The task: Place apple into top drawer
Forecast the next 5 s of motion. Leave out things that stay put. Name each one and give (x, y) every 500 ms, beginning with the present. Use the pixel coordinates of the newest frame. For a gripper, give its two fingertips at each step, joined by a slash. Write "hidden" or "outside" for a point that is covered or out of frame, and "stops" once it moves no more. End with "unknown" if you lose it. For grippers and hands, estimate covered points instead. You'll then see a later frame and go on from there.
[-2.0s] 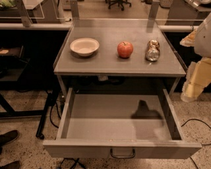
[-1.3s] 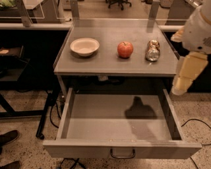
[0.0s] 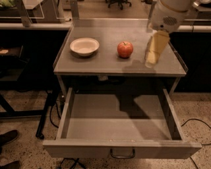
robot gripper: (149, 66)/(147, 58) (141, 59)/(140, 51) (140, 56)/(139, 48) (132, 53)/(131, 45) (124, 49)/(124, 42) (118, 47)/(119, 41) (118, 49)/(119, 42) (121, 53)/(121, 45) (123, 55)/(123, 47) (125, 58)/(125, 48) (126, 59)/(126, 49)

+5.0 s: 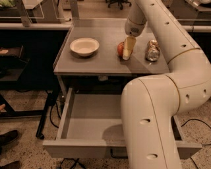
red apple: (125, 50) (125, 50) (125, 50) (125, 49) (125, 49) (128, 46) (131, 43) (132, 45) (133, 46) (138, 46) (143, 49)
robot gripper: (126, 59)/(126, 49) (125, 59)/(125, 49) (125, 58)/(125, 49) (125, 56)/(125, 48) (125, 55)/(126, 47) (128, 52)/(127, 45) (130, 50)/(128, 43) (131, 51)/(129, 44) (132, 53)/(131, 45) (138, 54)/(135, 45) (143, 57)/(140, 48)

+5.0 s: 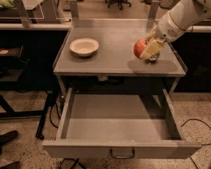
red apple: (143, 49) (144, 50) (145, 55) (147, 62) (148, 70) (137, 87) (127, 99) (127, 102) (125, 111) (125, 114) (125, 118)
robot gripper: (143, 57)/(140, 48) (144, 59)/(141, 49) (145, 64)/(142, 53) (147, 72)/(144, 60) (148, 79)/(145, 67) (136, 96)/(134, 85) (127, 108)/(124, 97) (126, 110)/(124, 100) (124, 118)/(122, 108) (124, 122)/(122, 111) (123, 126)/(122, 116)

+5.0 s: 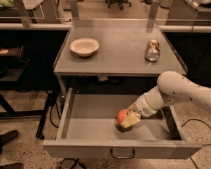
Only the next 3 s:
red apple: (125, 118) (125, 120) (125, 122) (125, 124) (125, 124) (125, 125) (124, 127)
robot gripper: (123, 126)/(122, 116) (123, 128)/(122, 118) (124, 130)/(123, 120) (123, 131)/(122, 121) (123, 131)/(122, 121) (123, 133)/(122, 121) (123, 138)/(123, 121)

